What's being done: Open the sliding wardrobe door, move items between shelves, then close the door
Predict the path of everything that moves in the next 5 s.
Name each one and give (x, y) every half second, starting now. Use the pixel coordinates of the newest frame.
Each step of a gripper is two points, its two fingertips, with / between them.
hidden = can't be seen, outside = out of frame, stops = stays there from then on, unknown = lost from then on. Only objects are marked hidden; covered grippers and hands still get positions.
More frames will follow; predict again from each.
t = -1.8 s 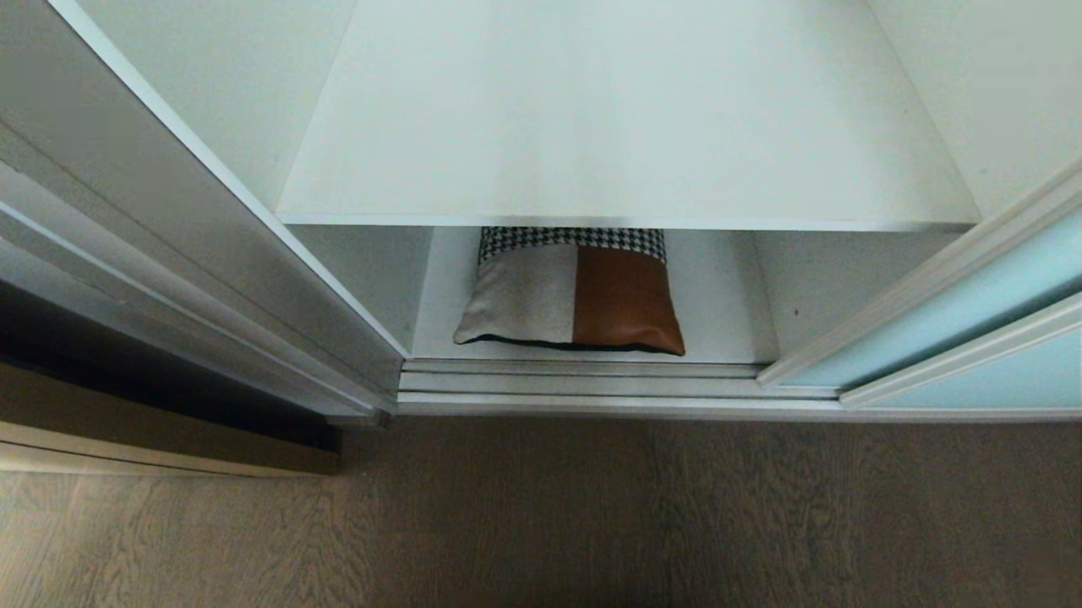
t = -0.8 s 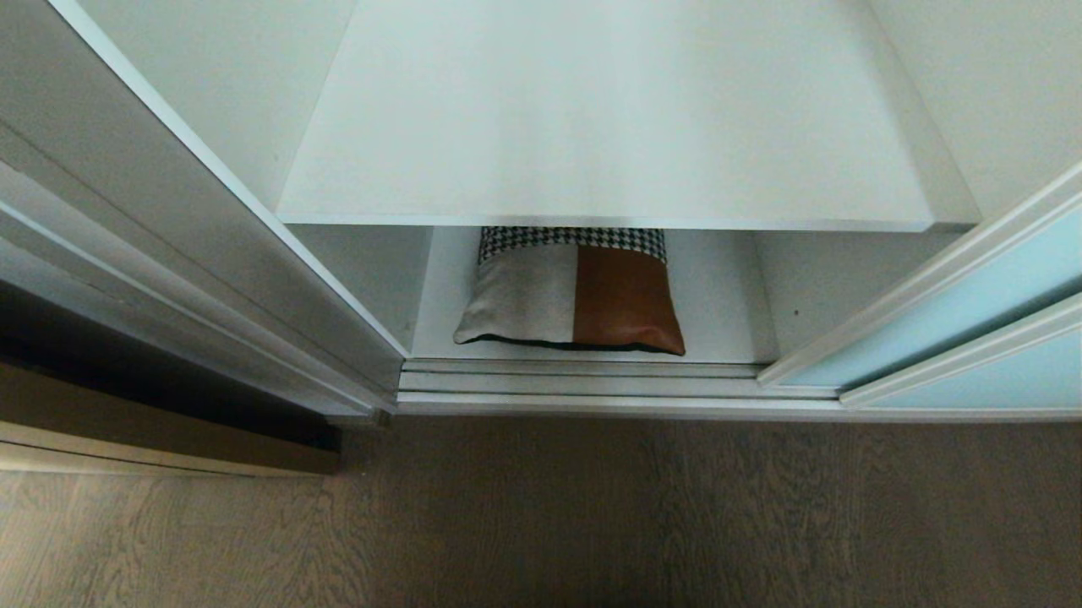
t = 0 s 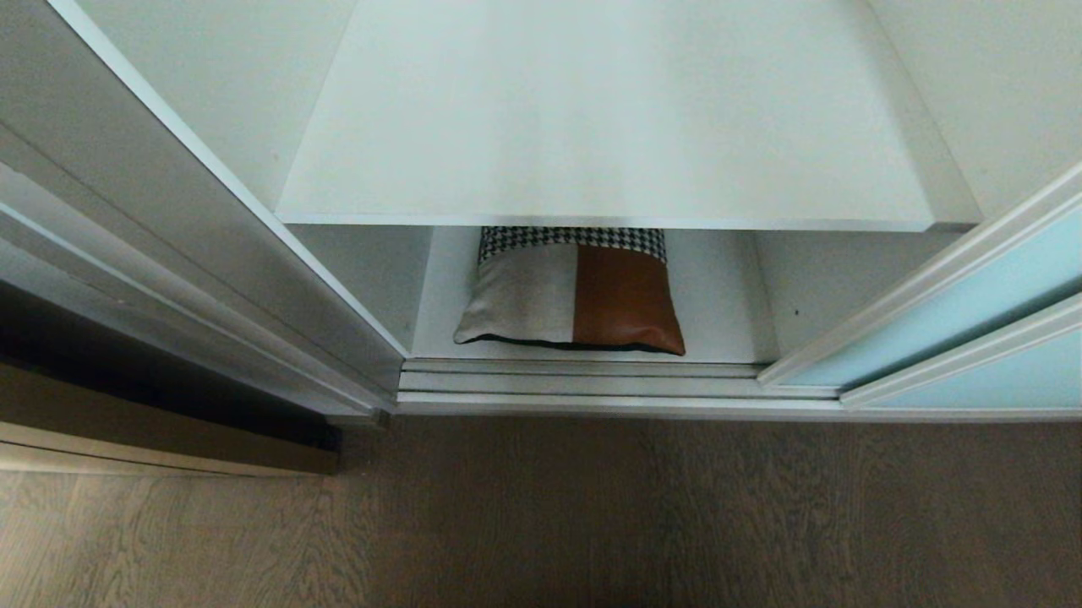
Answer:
light blue sliding wardrobe door: (1004, 368) (1004, 368) (1004, 368) (1004, 368) (1004, 368) (1004, 368) (1003, 367) (991, 353) (977, 338) (959, 312) (947, 278)

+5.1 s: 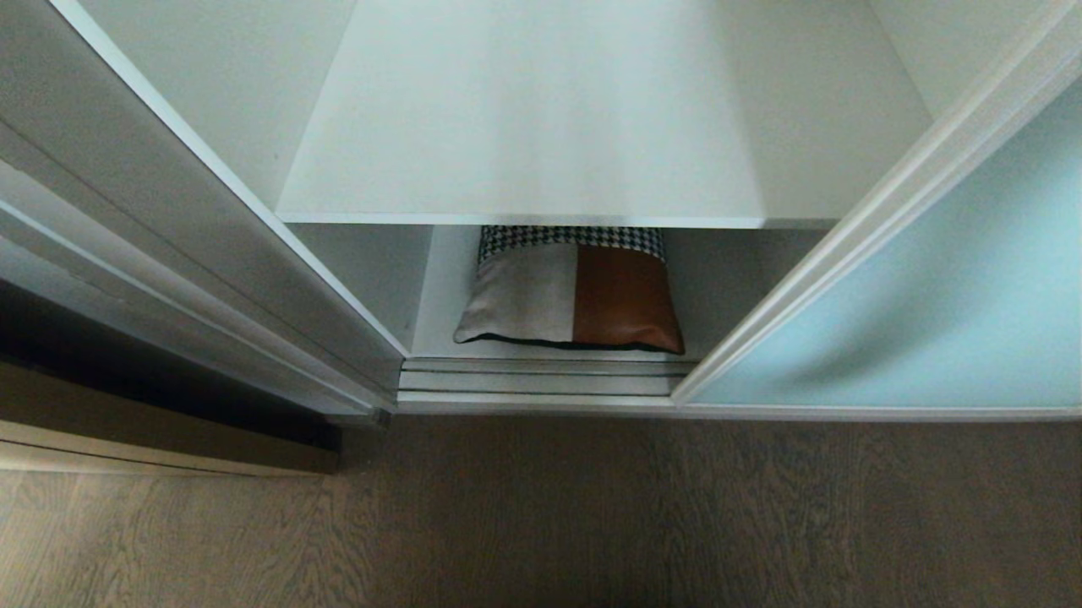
light blue sliding wardrobe door: (945, 274) (929, 251) (918, 243) (925, 248) (930, 252) (932, 254) (932, 254) (933, 255) (933, 255) (931, 253) (921, 245)

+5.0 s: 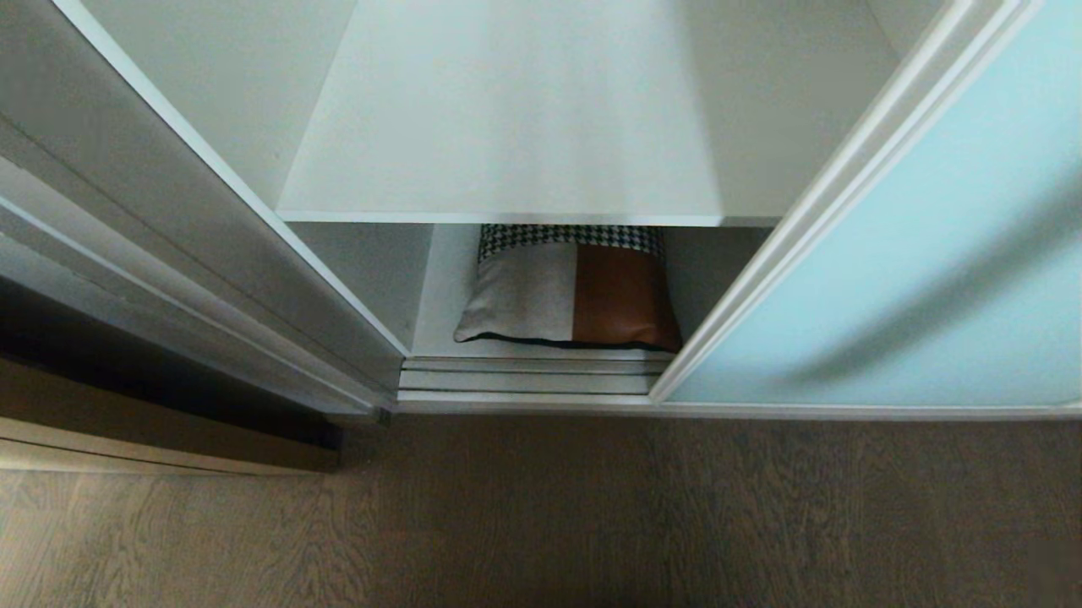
light blue sliding wardrobe door: (921, 245) (918, 243) (925, 248) (931, 252) (933, 255) (933, 255) (933, 255) (910, 236) (893, 223) stops
robot's right gripper: outside outside outside outside outside outside (1013, 109)/(1014, 109) (949, 84)/(950, 84) (891, 94)/(892, 95) (937, 101)/(936, 101) outside

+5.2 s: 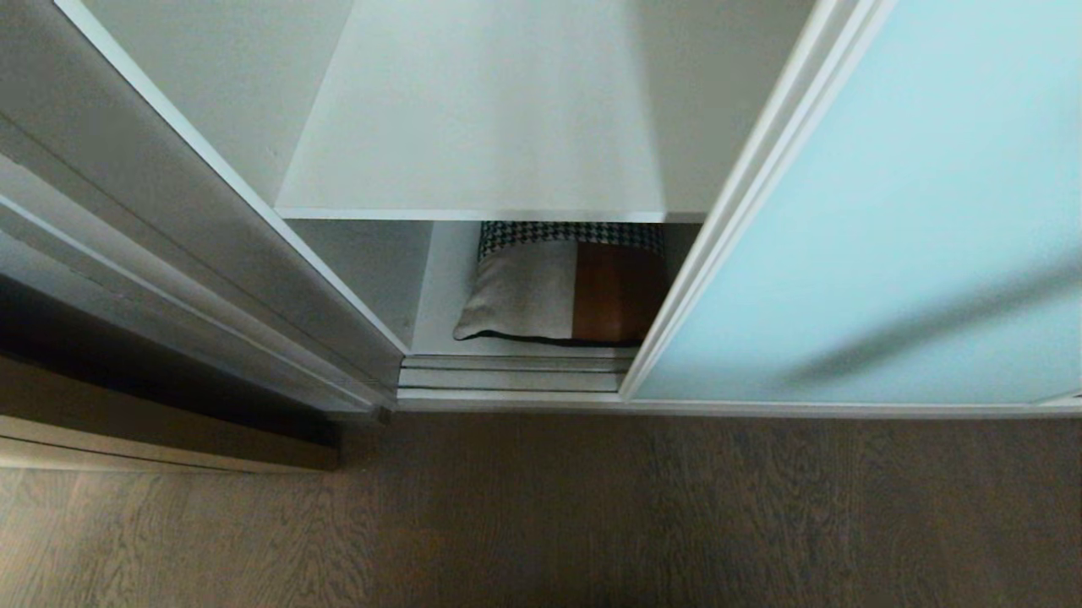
light blue sliding wardrobe door: (889, 221) (887, 220) (884, 219) (874, 215) (847, 207) (830, 202) stops
robot's right gripper: outside outside outside outside (783, 13)/(785, 15) outside outside outside outside outside outside

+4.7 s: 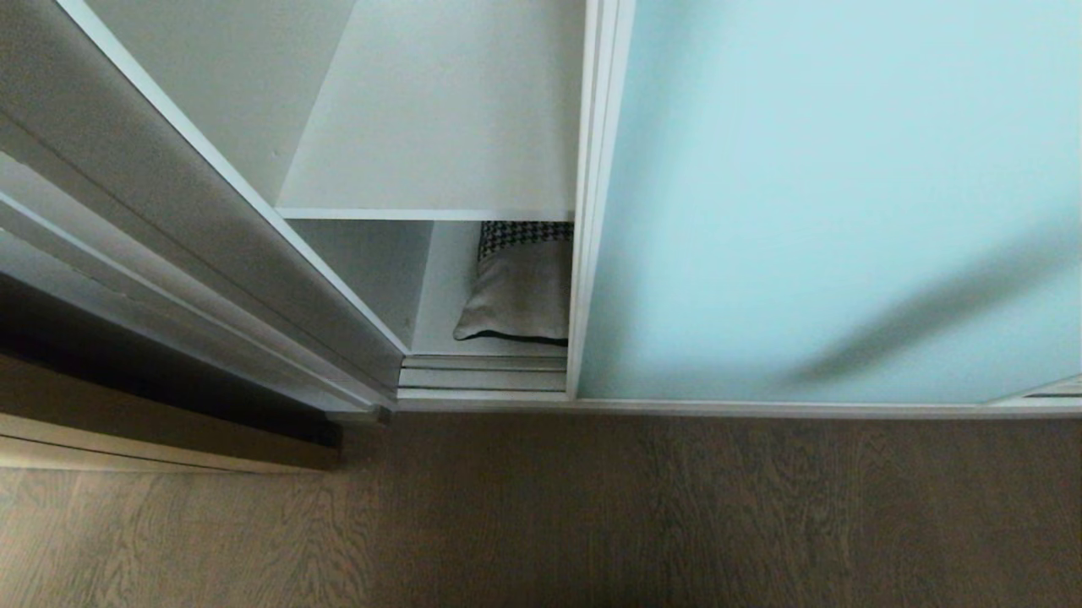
robot's left gripper: outside outside outside outside outside outside (129, 78)/(128, 76) (317, 141)/(317, 140) (500, 196)/(502, 196) (579, 191)/(582, 191) (609, 178)/(611, 177)

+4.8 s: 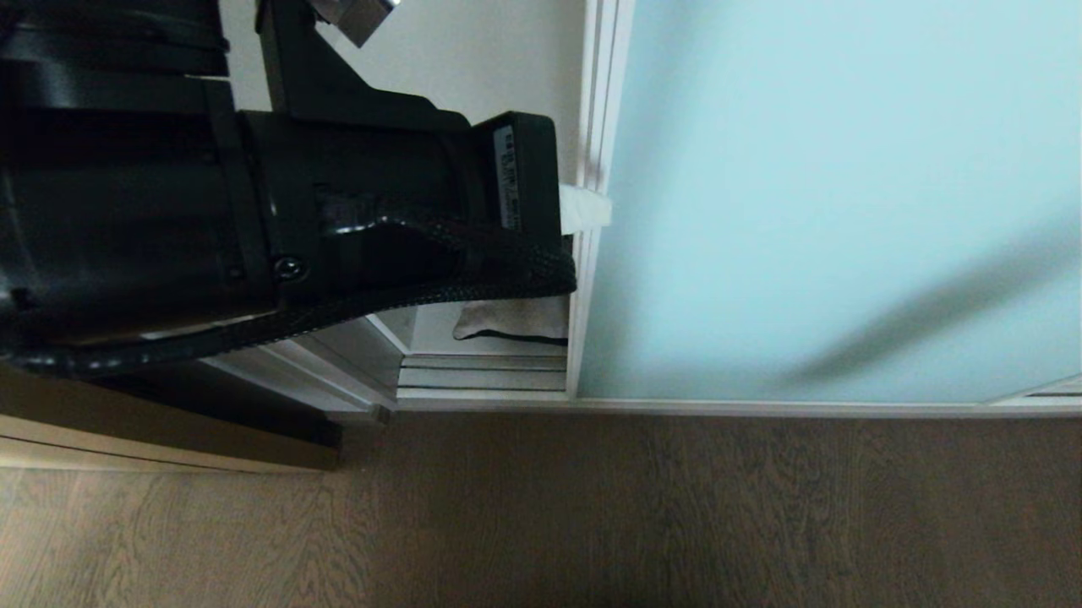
light blue sliding wardrobe door: (827, 201) (813, 199) (799, 197) (778, 195) (731, 190) (684, 184) (643, 180) (619, 178) (596, 177) (583, 176) (583, 176)
robot's left gripper: (603, 198)/(605, 198) (622, 181)/(624, 181) (590, 151)/(592, 151) (481, 112)/(483, 111) (362, 48)/(364, 47) (208, 15)/(210, 14) (63, 34)/(64, 33) outside outside outside outside

